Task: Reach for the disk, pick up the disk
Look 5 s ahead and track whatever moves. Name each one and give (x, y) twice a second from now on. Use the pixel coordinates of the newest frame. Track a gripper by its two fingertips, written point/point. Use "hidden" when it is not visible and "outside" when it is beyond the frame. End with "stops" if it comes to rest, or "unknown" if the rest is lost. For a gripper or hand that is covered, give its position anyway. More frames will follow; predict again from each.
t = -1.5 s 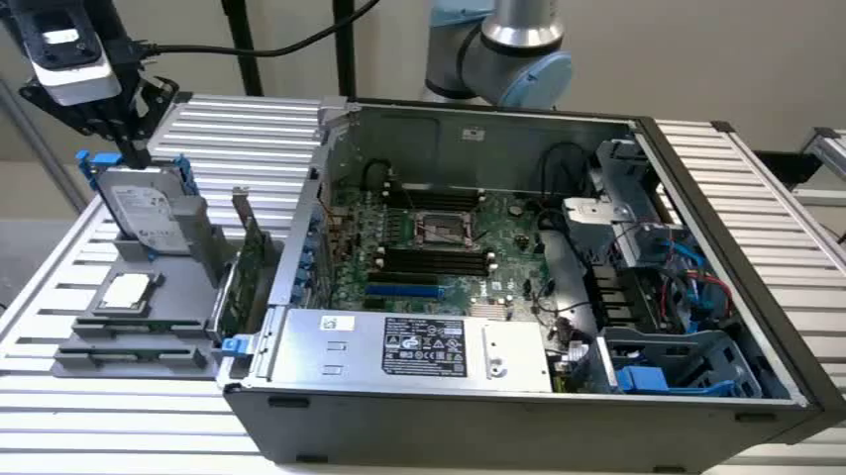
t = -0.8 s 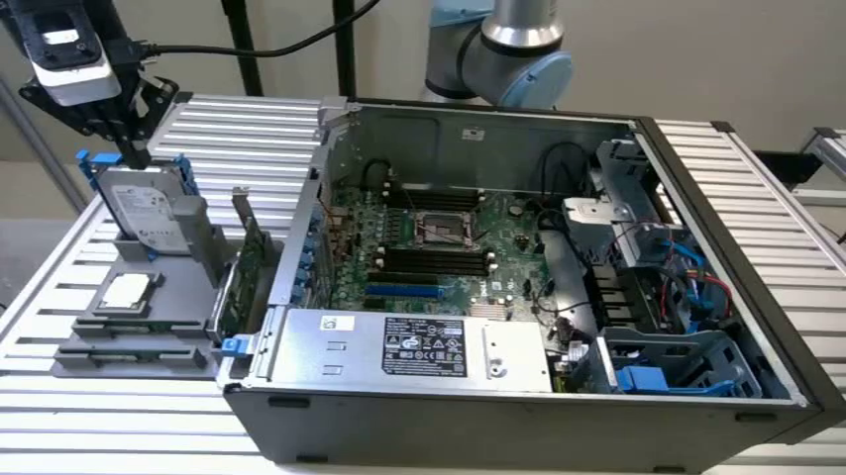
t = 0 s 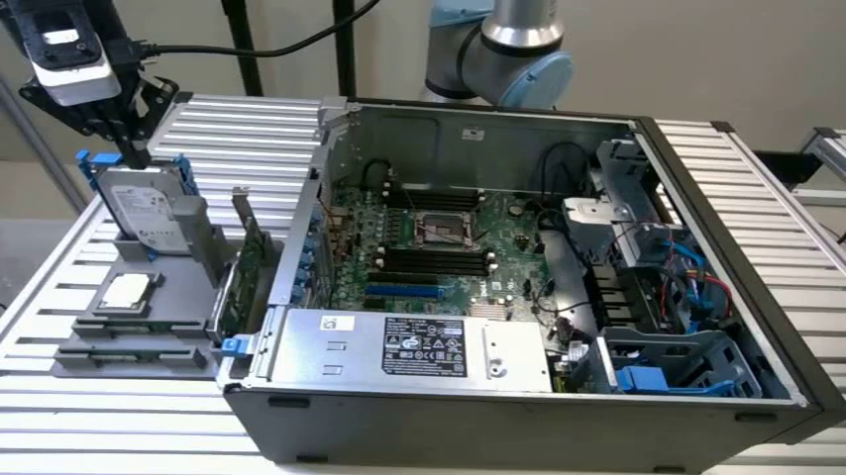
black two-finger gripper: (135, 168)/(143, 166) (123, 162)/(132, 160) (112, 156)/(120, 155) (100, 150)/(109, 149) (94, 149)/(104, 147) stops

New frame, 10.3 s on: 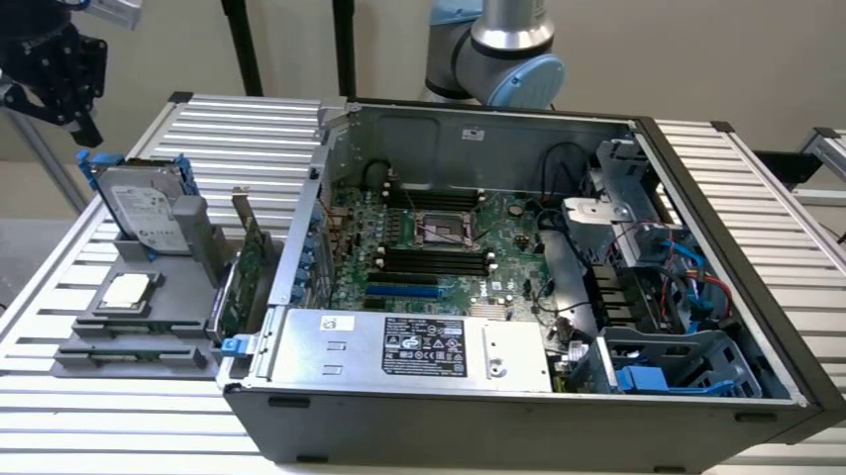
black two-finger gripper: (90, 146)/(99, 142) (90, 147)/(100, 142) (90, 148)/(101, 142) (89, 150)/(103, 139) (89, 151)/(105, 137) (90, 154)/(107, 137) (92, 160)/(112, 139) (95, 167)/(116, 142) (98, 173)/(120, 145) (100, 178)/(122, 152) (103, 185)/(125, 158)

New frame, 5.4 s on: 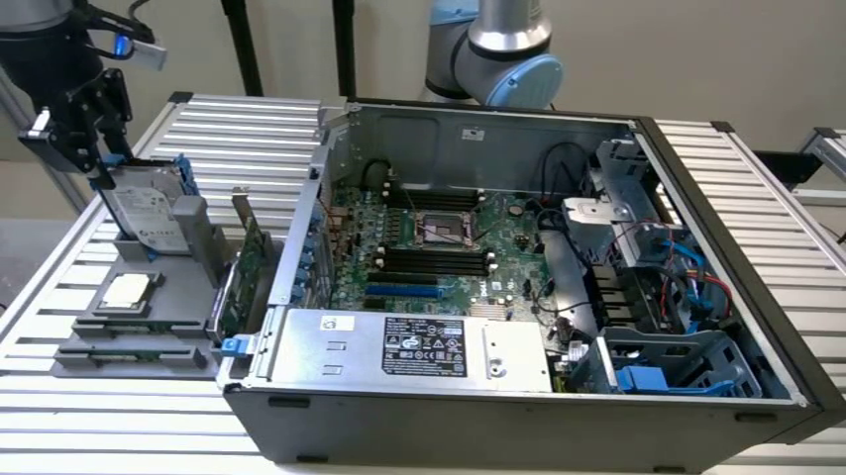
black two-finger gripper: (106, 190)/(127, 162) (108, 191)/(125, 169) (110, 192)/(123, 176) (112, 193)/(122, 181) stops

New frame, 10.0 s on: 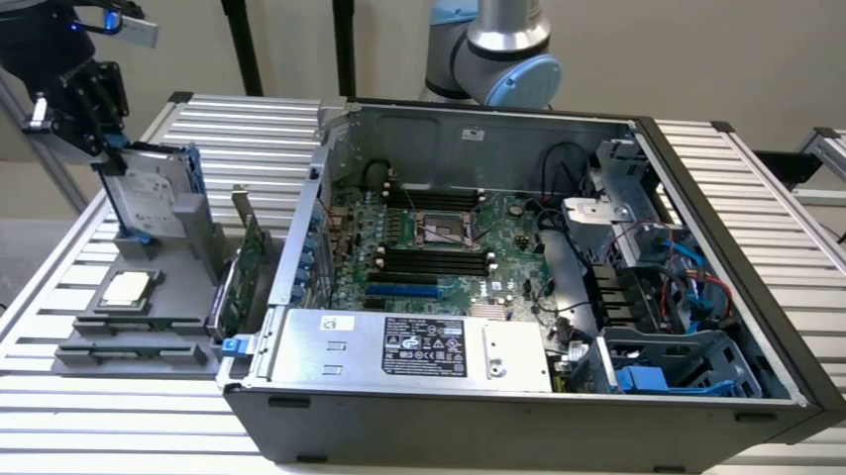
hard disk in blue caddy: (152, 191) (148, 178) (144, 165) (140, 154) (136, 144) (139, 134) (142, 123) (145, 111) (149, 99) (161, 92) (171, 88)
black two-finger gripper: (115, 175)/(122, 166) (107, 160)/(114, 151) (99, 145)/(107, 136) (94, 133)/(102, 124) (89, 121)/(97, 112) (90, 111)/(98, 102) (92, 100)/(100, 91) (95, 85)/(103, 76) (97, 70)/(105, 62) (111, 63)/(118, 55) (120, 59)/(127, 51)

